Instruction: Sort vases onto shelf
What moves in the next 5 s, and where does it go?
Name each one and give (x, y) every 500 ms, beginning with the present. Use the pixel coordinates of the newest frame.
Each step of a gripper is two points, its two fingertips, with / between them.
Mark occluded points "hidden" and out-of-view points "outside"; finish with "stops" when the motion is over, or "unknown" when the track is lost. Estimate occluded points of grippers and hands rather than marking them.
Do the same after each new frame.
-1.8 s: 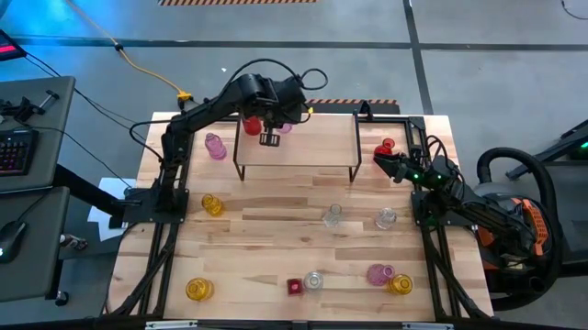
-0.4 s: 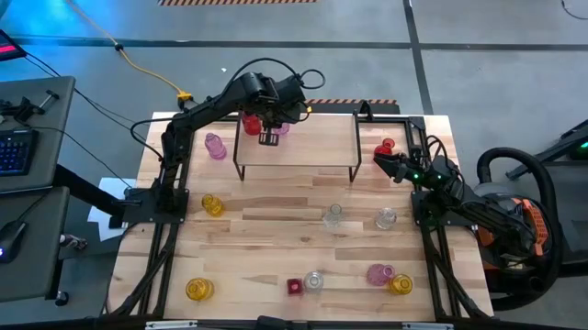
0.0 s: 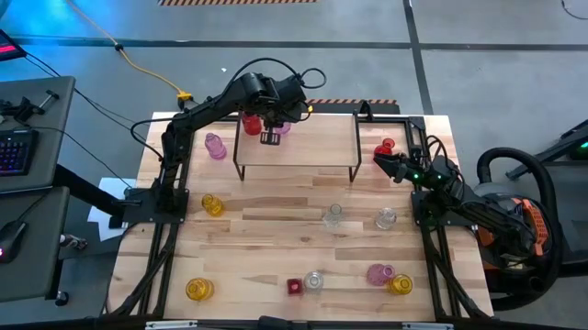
robot's left gripper: (279, 117)/(279, 119) (279, 117)/(278, 119) (279, 117)/(278, 119) (278, 114)/(278, 120) (282, 113)/(281, 119) (284, 111)/(284, 116) (285, 114)/(285, 119) (285, 112)/(285, 118) (287, 106)/(287, 112) (280, 126)/(281, 132) (280, 152)/(281, 159)
robot's right gripper: (373, 157)/(375, 154) (373, 157)/(375, 154) (373, 157)/(375, 154) (373, 157)/(375, 154) (373, 157)/(375, 154) (373, 157)/(375, 154) (373, 157)/(375, 154) (373, 157)/(375, 154) (373, 158)/(374, 155) (376, 157)/(374, 155) (392, 154)/(387, 148)

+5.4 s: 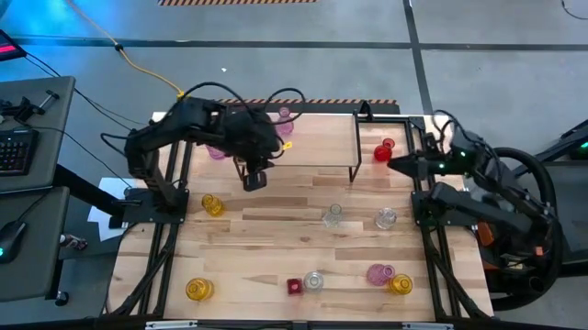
robot's left gripper: (273, 158)/(273, 164) (259, 154)/(259, 161) (231, 159)/(231, 165) (223, 158)/(223, 165) stops
robot's right gripper: (385, 164)/(387, 161) (392, 185)/(403, 184) (391, 202)/(406, 204) (386, 212)/(401, 210) (392, 210)/(403, 208) (391, 213)/(402, 210) stops

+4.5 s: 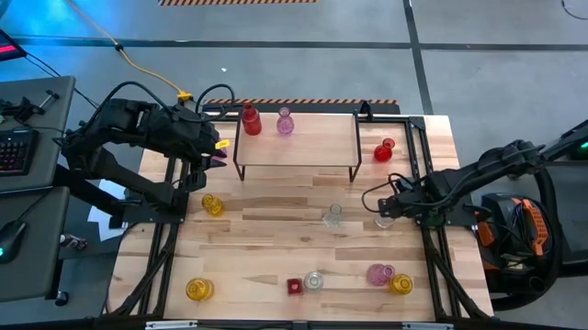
round clear glass vase: (386, 218) (386, 218) (386, 218) (386, 218) (387, 217) (386, 211) hidden hidden hidden (318, 106) (317, 113)
robot's right gripper: (389, 214)/(400, 214) (389, 214)/(400, 213) (389, 213)/(400, 213) (391, 213)/(396, 213) (394, 213)/(394, 213) (393, 208)/(393, 208) (387, 191)/(387, 191) (380, 161)/(380, 161) (362, 123)/(362, 123) (336, 100)/(336, 100) (324, 114)/(324, 114)

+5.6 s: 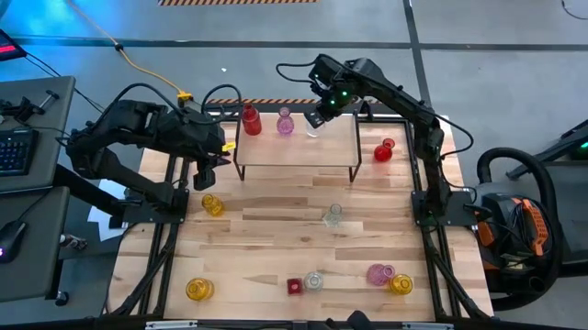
robot's left gripper: (230, 155)/(231, 161) (230, 155)/(231, 161) (230, 155)/(231, 161) (230, 155)/(231, 161) (230, 155)/(231, 161) (230, 155)/(231, 161) (230, 155)/(231, 161) (230, 155)/(231, 161) (230, 155)/(230, 161) (225, 156)/(225, 163) (217, 169)/(217, 175)
robot's right gripper: (320, 119)/(320, 119) (321, 119)/(321, 119) (320, 119)/(320, 119) (319, 119)/(319, 119) (317, 118)/(317, 118) (317, 119)/(318, 118) (317, 116)/(319, 115) (315, 115)/(316, 114) (318, 115)/(319, 114) (328, 135)/(329, 134) (323, 170)/(327, 167)

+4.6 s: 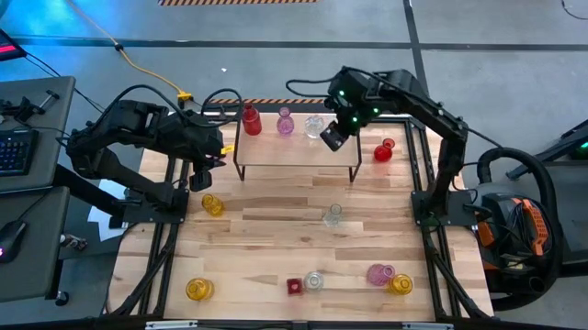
robot's left gripper: (225, 157)/(225, 163) (214, 171)/(214, 177) (209, 175)/(209, 181) (212, 175)/(213, 180) (213, 174)/(214, 179) stops
robot's right gripper: (327, 141)/(329, 139) (324, 179)/(327, 176) (351, 211)/(355, 208) (398, 231)/(403, 229) (414, 259)/(419, 257) (414, 270)/(419, 268) (409, 282)/(413, 280) (406, 282)/(411, 280) (404, 284)/(409, 281) (409, 282)/(410, 282) (411, 280)/(411, 280)

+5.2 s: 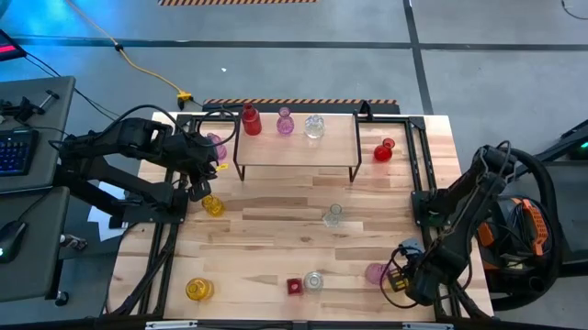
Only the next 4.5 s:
yellow glass vase: (399, 279) (405, 261) (407, 234) (389, 195) (376, 153) (367, 115) (351, 101) (342, 108) (344, 115) (346, 123)
robot's left gripper: (215, 170)/(216, 176) (215, 170)/(216, 176) (218, 168)/(219, 174) (219, 167)/(219, 173) (219, 166)/(219, 173) (218, 163)/(219, 169) (217, 157)/(219, 162) (218, 156)/(221, 161) (223, 157)/(226, 162) (224, 157)/(226, 162)
robot's right gripper: (410, 278)/(410, 278) (418, 259)/(418, 259) (417, 231)/(417, 231) (396, 199)/(396, 199) (390, 155)/(390, 155) (382, 110)/(382, 110) (361, 94)/(361, 94) (353, 103)/(353, 103) (354, 116)/(354, 116) (355, 119)/(355, 119)

